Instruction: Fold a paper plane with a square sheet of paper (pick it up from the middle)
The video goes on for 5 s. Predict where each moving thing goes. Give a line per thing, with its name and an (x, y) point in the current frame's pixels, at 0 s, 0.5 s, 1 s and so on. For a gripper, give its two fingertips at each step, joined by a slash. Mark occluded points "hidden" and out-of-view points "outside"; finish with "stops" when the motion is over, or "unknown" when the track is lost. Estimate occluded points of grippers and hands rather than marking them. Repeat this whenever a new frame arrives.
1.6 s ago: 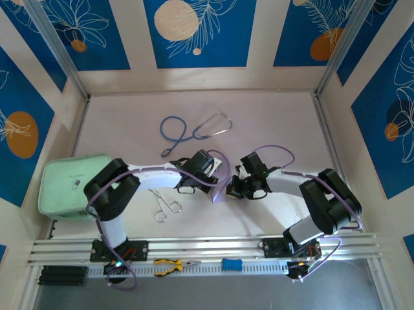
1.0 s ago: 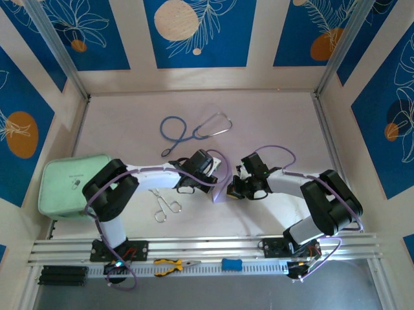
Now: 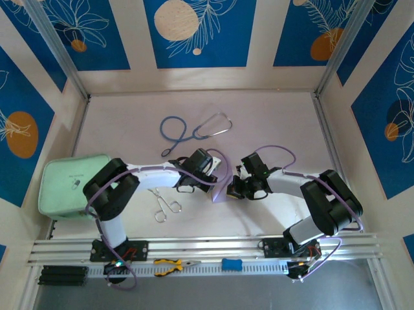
robot's right gripper: (228, 194)/(229, 194) (228, 194)/(229, 194) (228, 194)/(229, 194) (228, 194)/(229, 194) (229, 194)/(229, 194) (229, 194)/(229, 194) (229, 194)/(229, 194) (229, 194)/(229, 194) (232, 189)/(233, 189) (234, 186)/(234, 187) (227, 187)/(228, 187)

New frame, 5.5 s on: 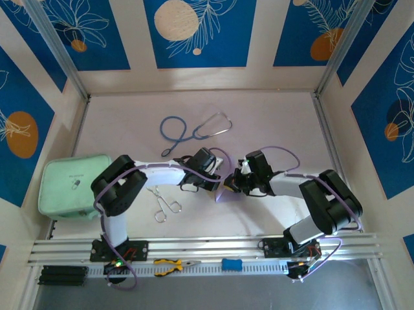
robot's left gripper: (217, 186)/(217, 186) (217, 186)/(217, 186) (217, 185)/(217, 185) (217, 185)/(217, 185) (216, 185)/(217, 185) (216, 185)/(217, 185) (216, 185)/(217, 185) (211, 181)/(217, 184) (224, 184)/(224, 184) (227, 193)/(228, 193) (226, 195)/(226, 195)
robot's right gripper: (223, 184)/(224, 184) (223, 186)/(223, 186) (226, 180)/(226, 180) (228, 180)/(229, 181) (232, 177)/(232, 177) (230, 171)/(230, 171) (228, 179)/(229, 180) stops

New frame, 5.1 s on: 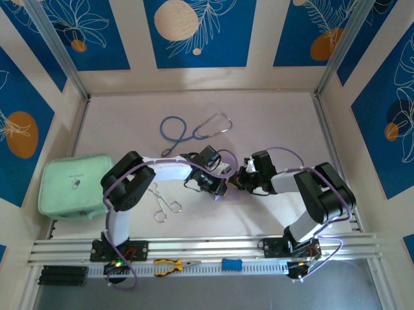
robot's left gripper: (225, 195)/(225, 195) (221, 196)/(222, 196) (216, 199)/(216, 199) (209, 202)/(209, 202) (222, 190)/(223, 191) (217, 193)/(217, 193) stops
robot's right gripper: (229, 181)/(229, 181) (229, 181)/(229, 181) (229, 181)/(229, 182) (229, 181)/(229, 182) (229, 181)/(230, 182) (230, 181)/(230, 182) (223, 188)/(223, 189) (227, 185)/(227, 185) (239, 176)/(239, 176) (233, 180)/(233, 180) (233, 181)/(233, 181)

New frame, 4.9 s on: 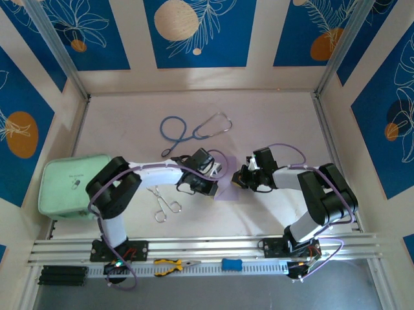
robot's left gripper: (214, 192)/(215, 193) (227, 187)/(227, 187) (225, 193)/(226, 193) (219, 196)/(219, 196) (209, 201)/(209, 201) (219, 177)/(219, 177) (220, 180)/(221, 180) (216, 187)/(217, 187) stops
robot's right gripper: (233, 181)/(233, 181) (233, 181)/(233, 181) (232, 180)/(232, 181) (231, 181)/(231, 181) (231, 181)/(231, 181) (231, 172)/(233, 173) (234, 190)/(237, 193) (232, 192)/(238, 196) (232, 191)/(239, 196) (229, 190)/(236, 196) (223, 181)/(231, 187)

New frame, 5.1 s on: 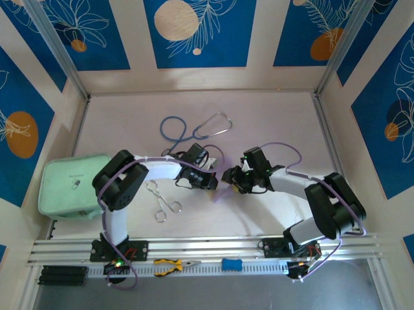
purple folded paper: (222, 179) (222, 180) (222, 180) (222, 180) (229, 177) (245, 173) (239, 182) (224, 183) stops
robot's left gripper: (216, 189)/(217, 189) (216, 189)/(217, 189) (216, 189)/(216, 189) (215, 189)/(216, 189) (205, 176)/(211, 176) (180, 170)/(189, 170) (147, 171)/(162, 168) (167, 178)/(180, 177) (202, 183)/(210, 182) (206, 185)/(214, 183) (208, 185)/(215, 183)
robot's right gripper: (223, 180)/(231, 186) (225, 176)/(231, 181) (228, 176)/(231, 179) (230, 177)/(230, 177) (236, 170)/(237, 171) (253, 163)/(253, 163) (227, 175)/(228, 175) (217, 172)/(224, 173) (235, 181)/(236, 181) (233, 188)/(233, 188) (232, 188)/(233, 188)

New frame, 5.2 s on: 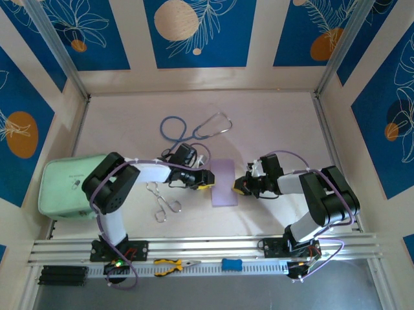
robot's right gripper: (232, 188)/(233, 188) (232, 188)/(233, 188) (232, 188)/(232, 188) (222, 182)/(230, 184) (208, 202)/(217, 190) (208, 201)/(216, 189) (212, 197)/(218, 189) (214, 196)/(219, 191) (215, 197)/(218, 193) stops

